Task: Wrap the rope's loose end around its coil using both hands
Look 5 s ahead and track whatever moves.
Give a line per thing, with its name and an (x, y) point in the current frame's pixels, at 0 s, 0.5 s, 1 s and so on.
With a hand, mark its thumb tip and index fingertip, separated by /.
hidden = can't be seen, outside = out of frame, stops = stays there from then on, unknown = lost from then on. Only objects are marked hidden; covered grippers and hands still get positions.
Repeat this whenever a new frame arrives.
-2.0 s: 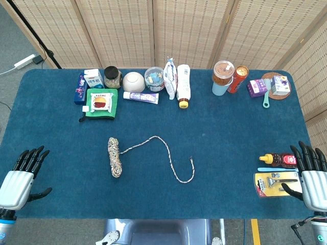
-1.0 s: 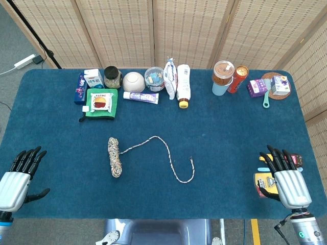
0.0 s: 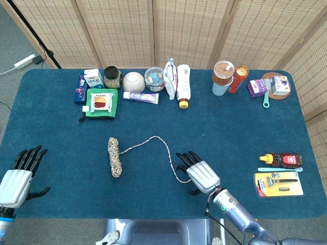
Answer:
left robot hand: (50, 188)/(47, 150) (50, 187)/(46, 150) (49, 188)/(45, 150) (50, 188)/(46, 150) (49, 188)/(46, 150) (50, 188)/(47, 150) (50, 188)/(47, 150) (50, 188)/(47, 151) (50, 188)/(47, 151) (50, 187)/(48, 149) (53, 181)/(52, 144)
right robot hand: (189, 192)/(177, 169) (184, 184)/(174, 167) (183, 183)/(177, 170) (183, 182)/(178, 173) (183, 182)/(179, 174) (183, 181)/(180, 174) (183, 179)/(180, 174) (184, 179)/(181, 174) (184, 178)/(181, 173) (184, 177)/(181, 173) (186, 176)/(183, 171)

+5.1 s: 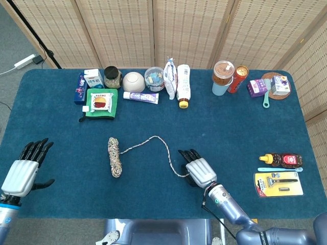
beige coiled rope: (128, 156) (128, 155) (129, 155) (129, 155) (129, 155) (120, 147) (117, 145) stops
left robot hand: (54, 180)/(53, 143) (82, 173)/(98, 145) (107, 171)/(125, 143) (122, 174)/(136, 143) (118, 170)/(129, 139) (101, 158)/(109, 125) (100, 152)/(105, 119) (103, 157)/(109, 124) (92, 154)/(97, 121) (86, 150)/(90, 120) (92, 155)/(93, 121)
right robot hand: (186, 176)/(183, 170) (189, 174)/(185, 169) (191, 173)/(188, 167) (192, 170)/(189, 165) (192, 170)/(189, 165) (193, 170)/(190, 165) (193, 169)/(192, 164) stops

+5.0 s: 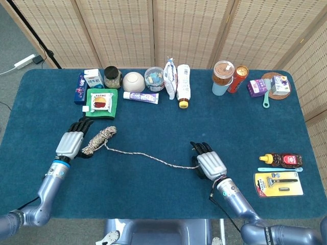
beige coiled rope: (114, 145) (115, 144) (115, 144) (117, 143) (117, 142) (118, 141) (122, 140) (127, 138) (139, 143) (148, 146) (153, 147)
left robot hand: (92, 155)/(93, 121) (94, 154)/(94, 120) (95, 154)/(93, 121) (97, 154)/(96, 123) (96, 149)/(98, 130) (96, 147)/(99, 130) (102, 144)/(107, 127) (110, 140)/(119, 125) (124, 144)/(134, 131) (136, 148)/(145, 138) (140, 153)/(149, 144)
right robot hand: (195, 167)/(193, 162) (194, 167)/(192, 163) (193, 166)/(192, 162) (193, 165)/(192, 161) (194, 165)/(193, 161) (194, 165)/(193, 161) (190, 165)/(189, 161) (183, 166)/(182, 162) (174, 159)/(173, 155) (166, 141)/(166, 137) (169, 119)/(168, 115)

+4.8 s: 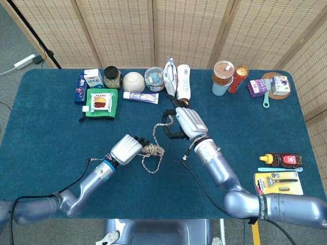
beige coiled rope: (152, 147) (154, 146) (155, 148) (158, 152) (158, 160) (158, 160) (159, 154) (160, 144) (161, 133) (161, 125) (161, 126)
left robot hand: (140, 152)/(149, 142) (139, 155)/(149, 146) (137, 159)/(147, 151) (137, 165)/(148, 157) (137, 172)/(150, 163) (139, 172)/(153, 160) (141, 164)/(155, 150) (145, 153)/(157, 137) (149, 141)/(159, 124) (148, 132)/(157, 115) (148, 130)/(157, 114)
right robot hand: (164, 126)/(163, 122) (175, 108)/(176, 104) (185, 95)/(185, 90) (194, 90)/(195, 85) (199, 97)/(199, 92) (197, 107)/(198, 103) (190, 122)/(190, 118) (185, 137)/(185, 133) (183, 149)/(183, 145) (185, 156)/(184, 151) (181, 161)/(180, 157)

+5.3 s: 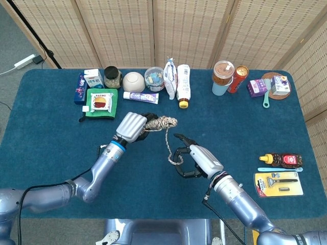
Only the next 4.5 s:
beige coiled rope: (161, 129) (160, 133) (161, 136) (163, 139) (165, 142) (167, 143) (169, 145) (171, 144) (170, 136) (168, 131)
left robot hand: (149, 132)/(158, 117) (150, 136)/(159, 122) (151, 141)/(159, 127) (152, 145)/(160, 133) (152, 148)/(161, 138) (151, 151)/(162, 141) (152, 153)/(164, 142) (154, 151)/(167, 139) (156, 143)/(166, 129) (154, 138)/(165, 123)
right robot hand: (176, 165)/(175, 160) (158, 160)/(157, 156) (155, 147)/(154, 142) (159, 131)/(159, 125) (176, 115)/(176, 110) (191, 109)/(192, 105) (199, 112)/(200, 108) (201, 123)/(202, 119) (199, 137)/(199, 133) (199, 146)/(199, 142)

